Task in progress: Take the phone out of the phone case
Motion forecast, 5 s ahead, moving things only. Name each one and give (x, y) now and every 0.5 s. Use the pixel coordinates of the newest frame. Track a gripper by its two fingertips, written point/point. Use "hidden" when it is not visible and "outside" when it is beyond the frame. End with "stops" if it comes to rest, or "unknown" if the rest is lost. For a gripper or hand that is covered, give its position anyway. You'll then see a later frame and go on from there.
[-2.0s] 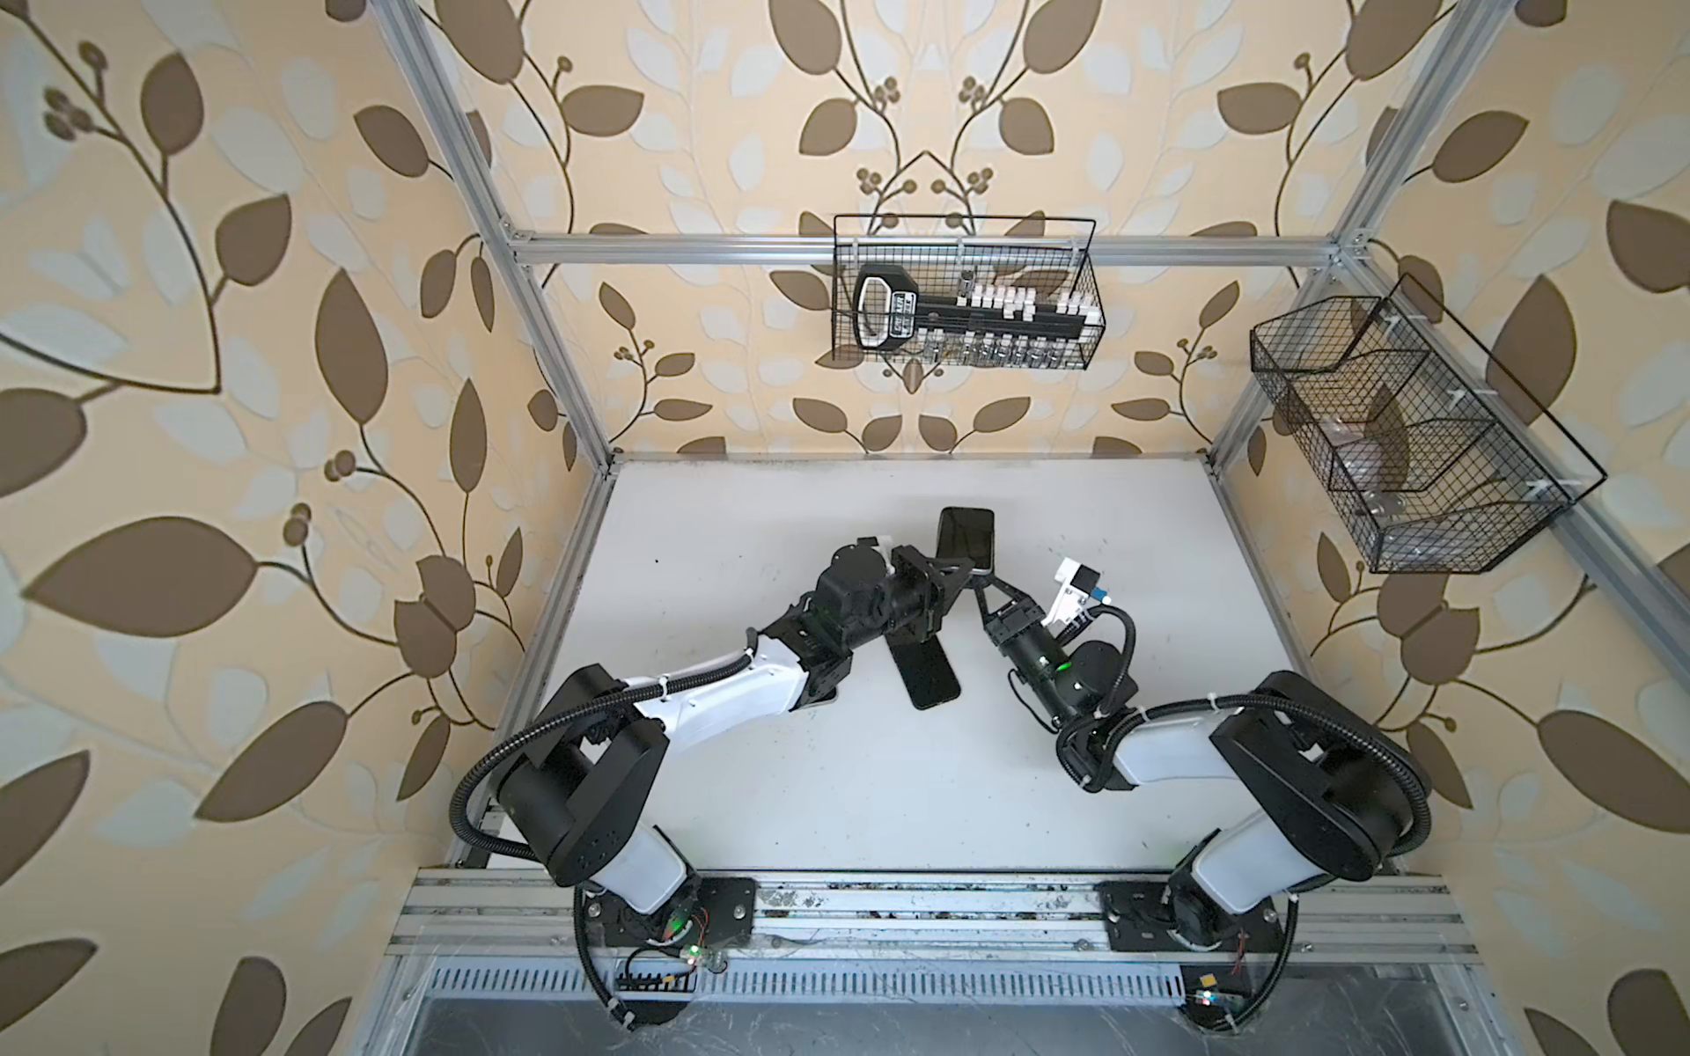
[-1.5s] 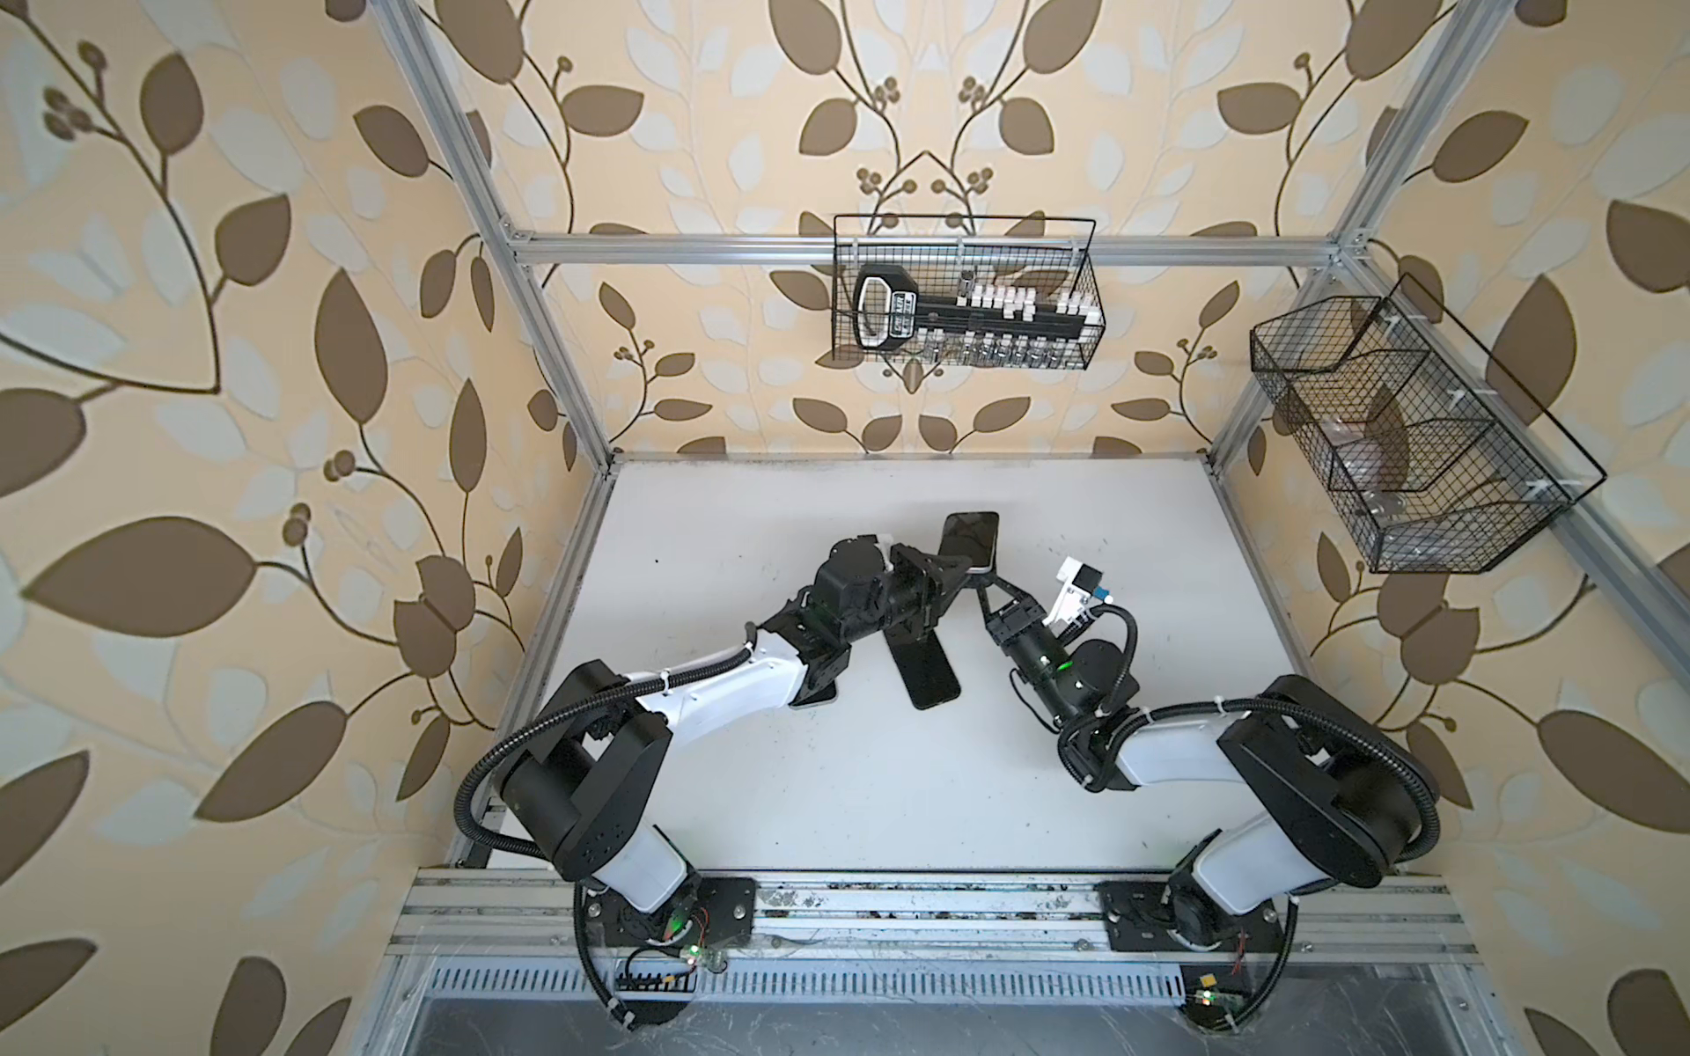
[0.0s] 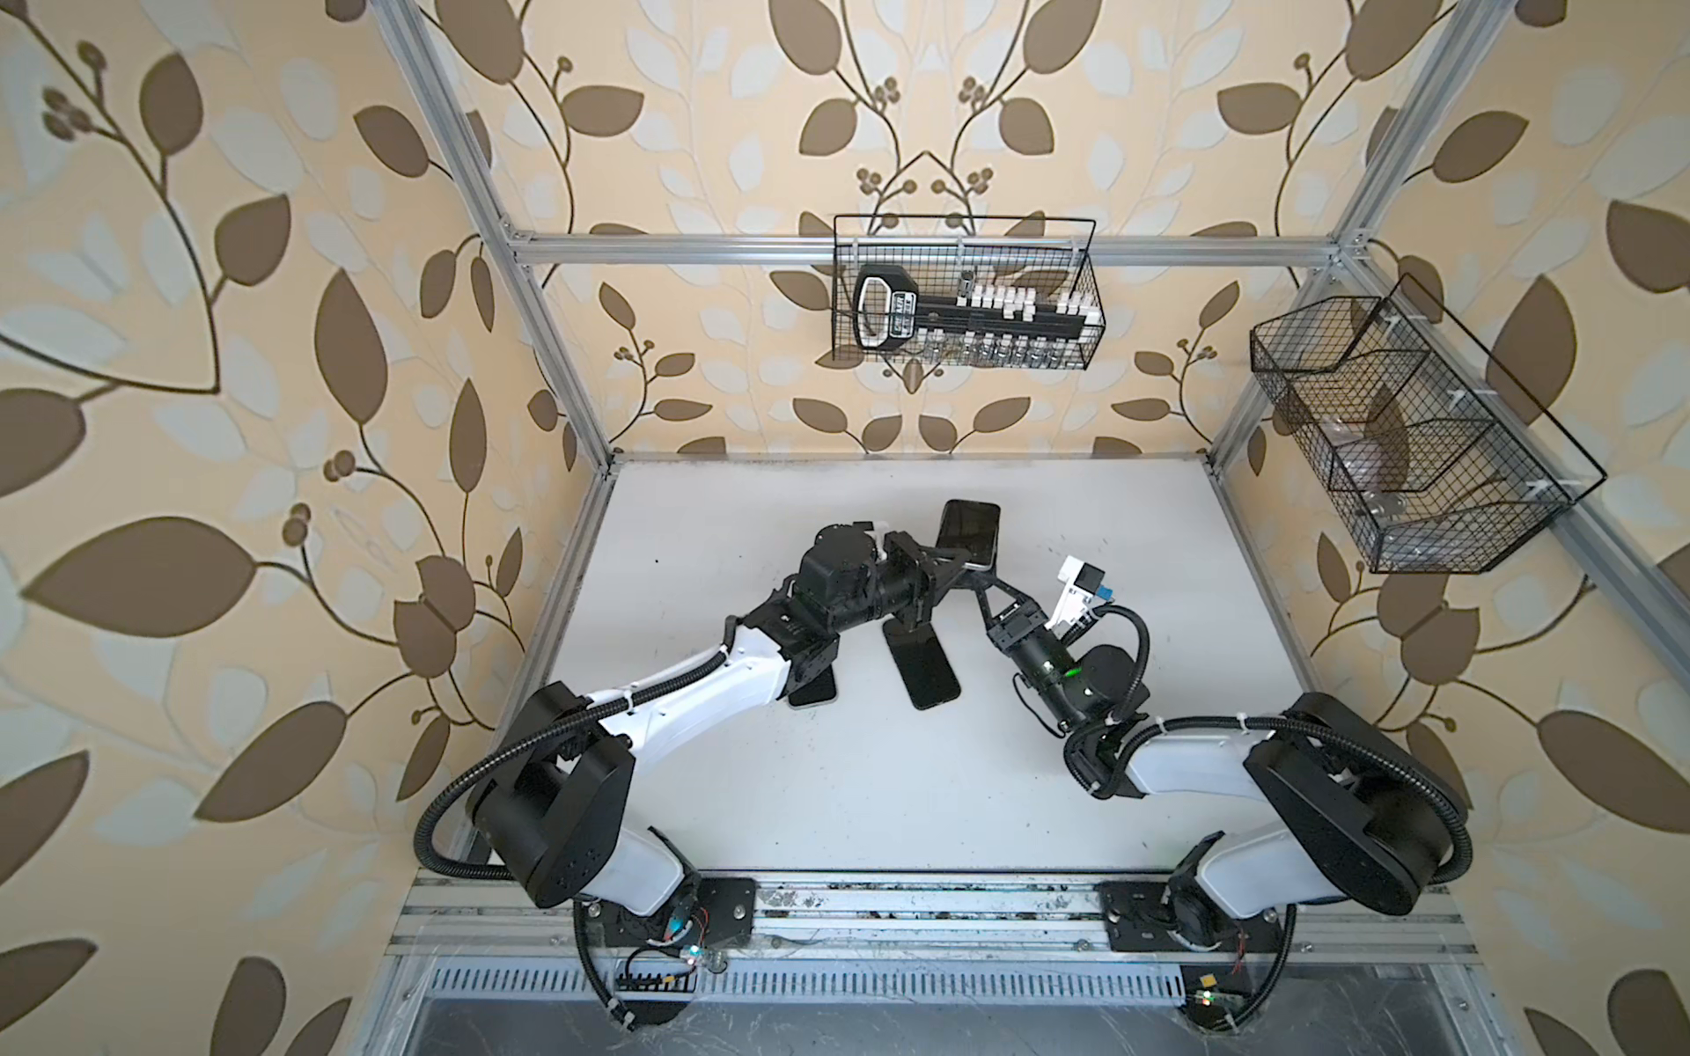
black phone case: (967, 544) (967, 544) (969, 548) (971, 553) (976, 559) (987, 563) (1001, 572) (1035, 585) (1088, 588) (1103, 601) (1110, 602)
robot's right gripper: (977, 572)/(978, 573) (979, 574)/(980, 575) (979, 582)/(980, 582) (983, 589)/(983, 590) (988, 595)/(988, 596) (1001, 600)/(1001, 600) (1012, 603)/(1013, 604) (1039, 621)/(1039, 622) (1101, 615)/(1101, 616) (1120, 631)/(1122, 634) (1133, 626)/(1140, 635)

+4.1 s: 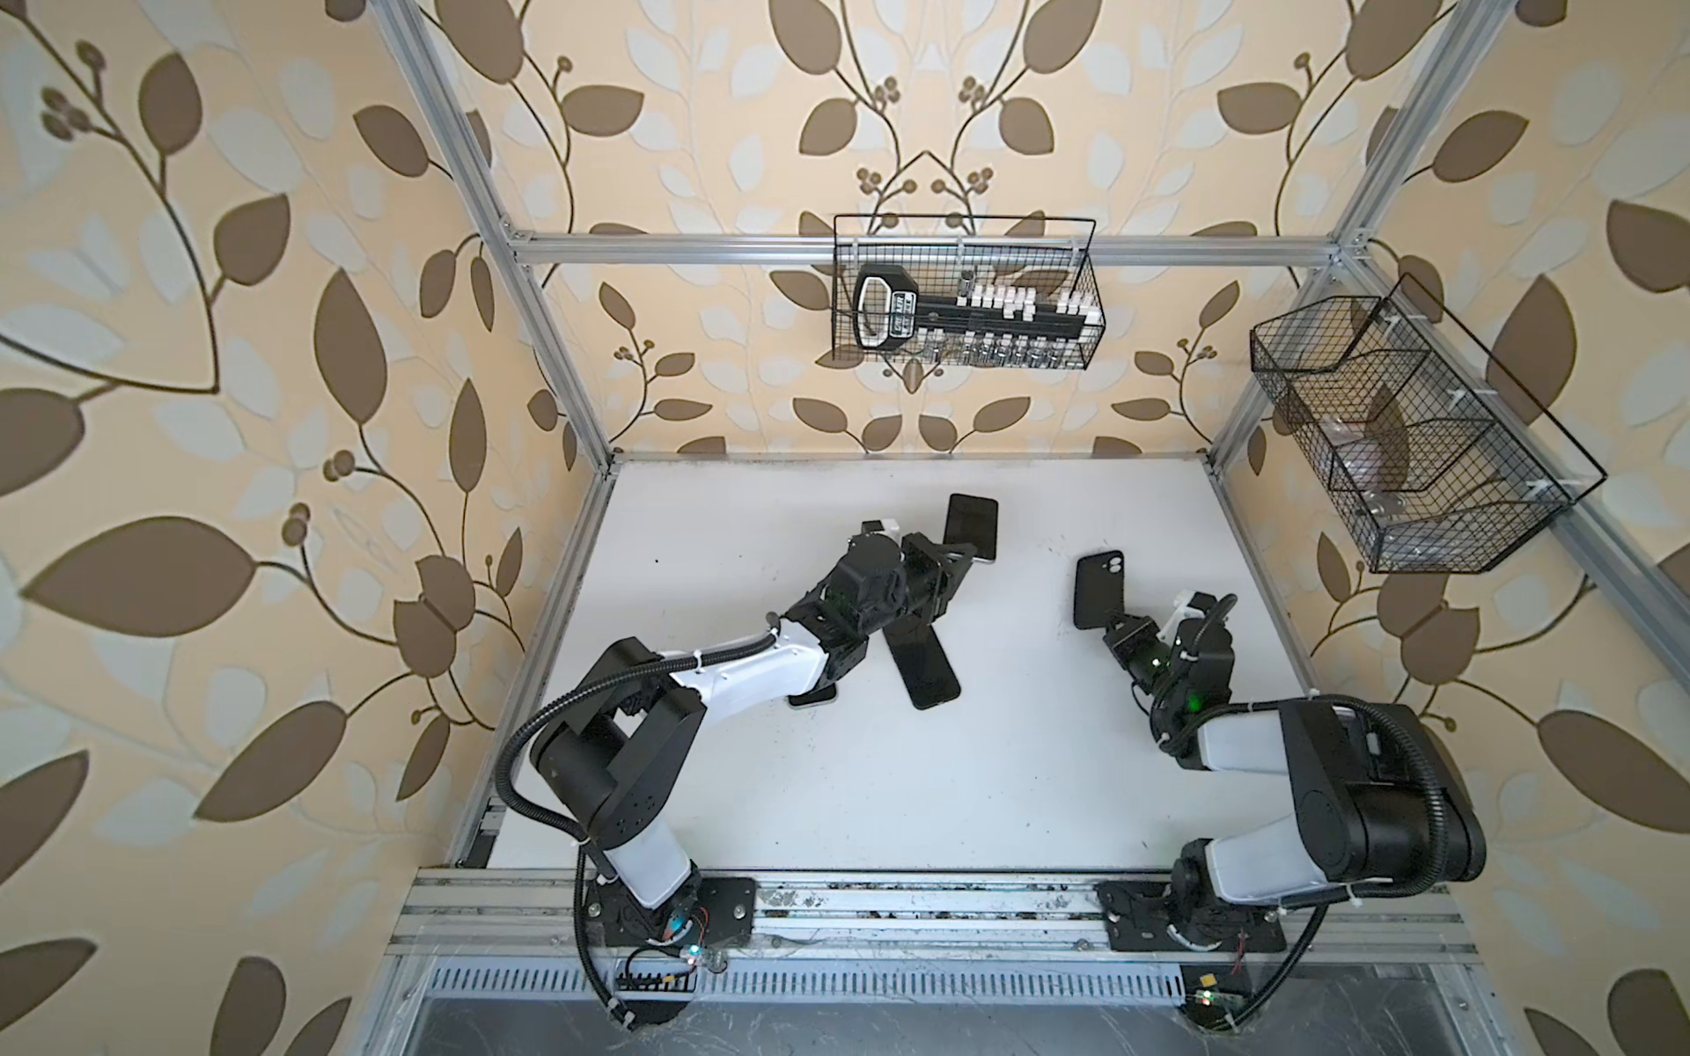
black smartphone: (972, 525) (982, 531) (982, 544) (977, 544) (977, 560) (980, 578) (979, 584) stops
robot's left gripper: (973, 554)/(974, 550) (984, 556)/(985, 552) (985, 569)/(987, 565) (982, 570)/(984, 567) (983, 587)/(985, 583) (986, 604)/(988, 601) (982, 616)/(986, 607) (977, 626)/(985, 606) (978, 636)/(991, 607) (968, 652)/(989, 613) (906, 607)/(945, 559)
robot's right gripper: (1107, 615)/(1108, 616) (1122, 631)/(1124, 634) (1138, 621)/(1148, 634) (1152, 605)/(1180, 640) (1128, 605)/(1166, 637) (1126, 624)/(1164, 657) (1129, 631)/(1167, 664) (1130, 631)/(1168, 664) (1131, 630)/(1170, 663) (1107, 635)/(1154, 667) (1024, 625)/(1078, 633)

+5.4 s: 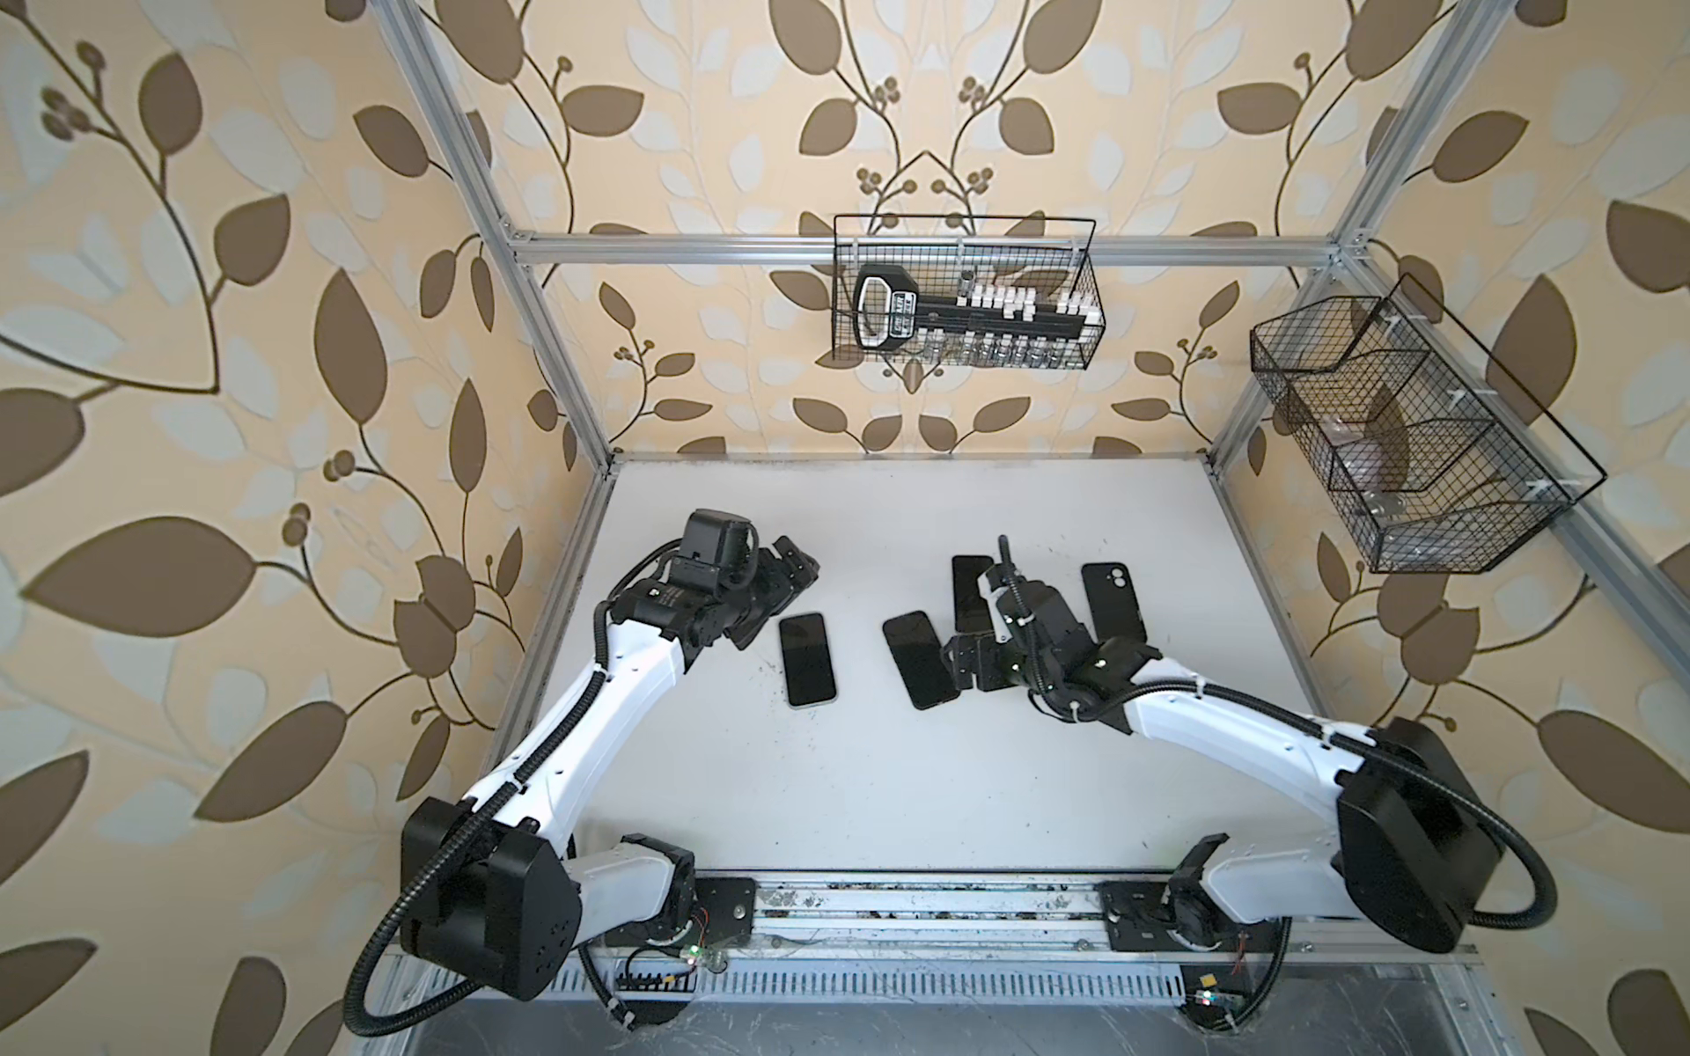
robot's left gripper: (771, 613)/(818, 567) (732, 621)/(780, 576) (735, 625)/(780, 578) (736, 627)/(780, 580) (737, 629)/(781, 582) (737, 629)/(781, 582) (737, 629)/(781, 582) (737, 629)/(781, 582) (738, 631)/(781, 583) (766, 654)/(800, 603) (841, 659)/(876, 619)
robot's right gripper: (945, 653)/(1002, 644) (896, 673)/(949, 658) (900, 676)/(949, 662) (901, 677)/(950, 661) (901, 665)/(952, 649) (906, 673)/(957, 656) stops

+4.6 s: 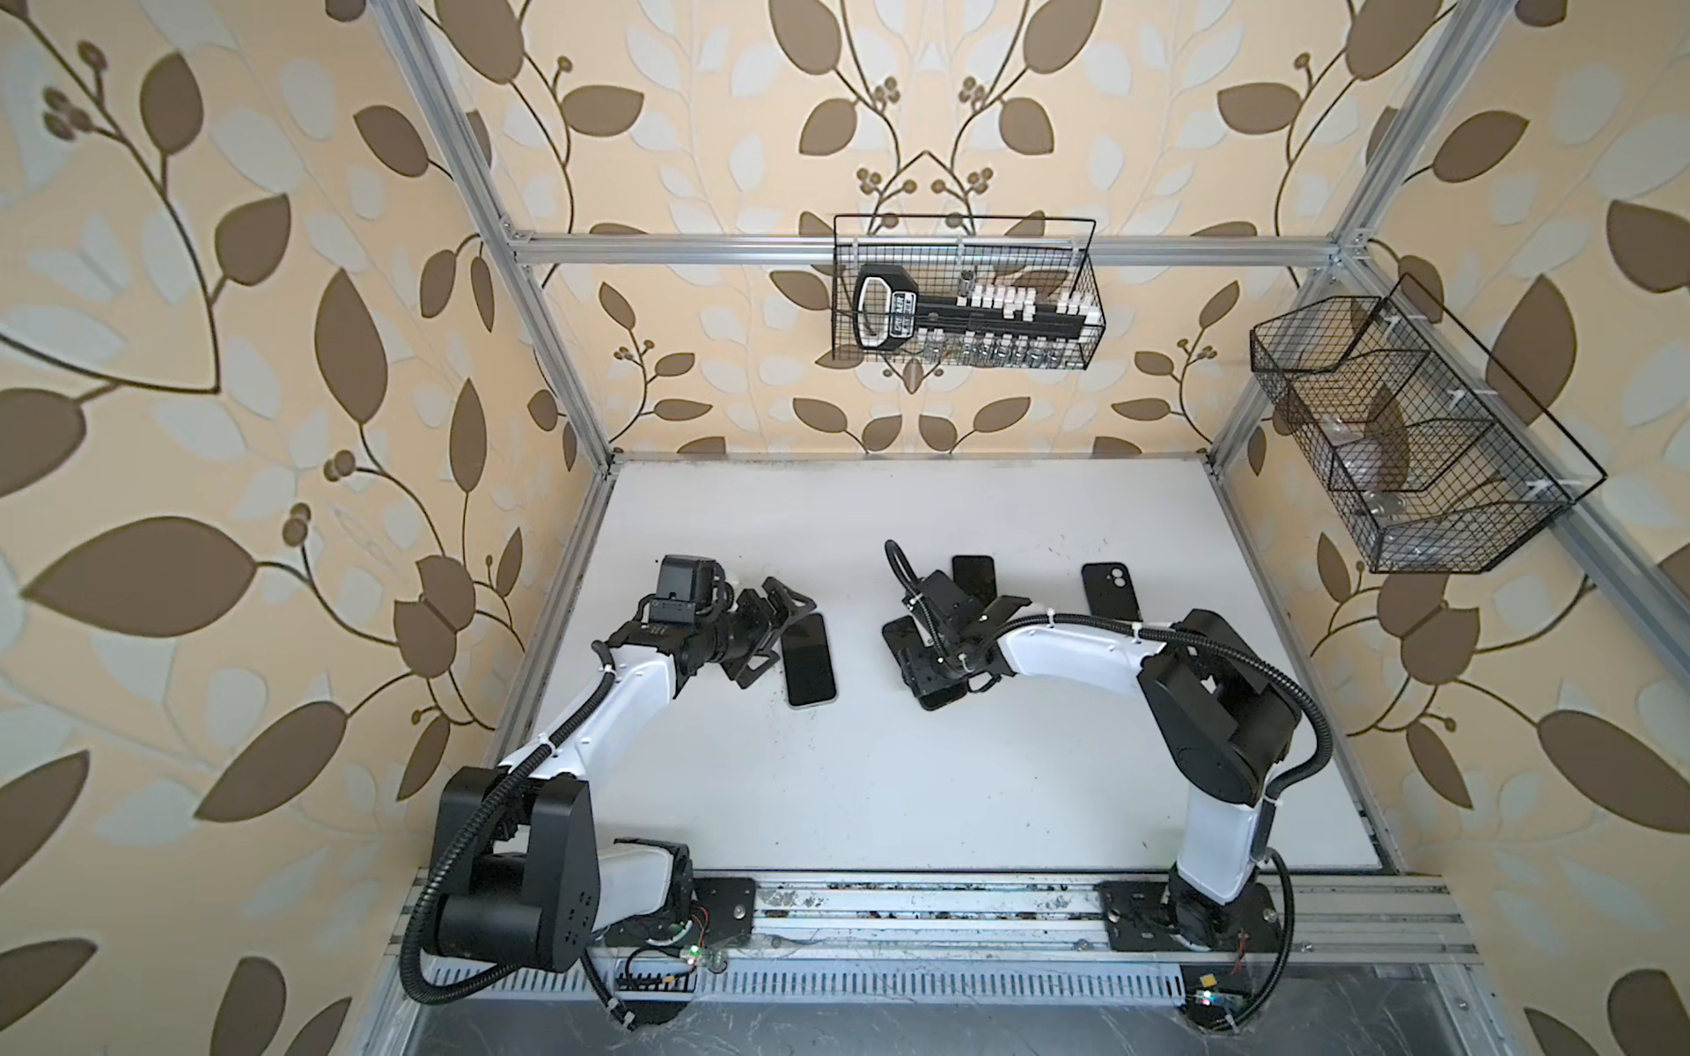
black smartphone in dark case: (924, 663) (927, 660) (916, 652) (912, 652) (911, 651) (911, 649) (914, 647) (908, 628) (901, 582) (895, 560) (892, 544)
robot's left gripper: (781, 655)/(814, 606) (850, 663)/(884, 626) (872, 655)/(898, 628) (888, 643)/(902, 628) (897, 632)/(900, 629) (897, 632)/(900, 628) (898, 628)/(901, 624) (892, 611)/(895, 607) (882, 563)/(884, 559) (872, 545)/(874, 541) (870, 529)/(872, 525)
robot's right gripper: (909, 676)/(948, 661) (911, 674)/(949, 664) (902, 664)/(938, 658) (896, 662)/(931, 656) (895, 661)/(930, 656) (895, 661)/(931, 656) (895, 656)/(938, 649) (923, 633)/(963, 630) (962, 609)/(995, 614) stops

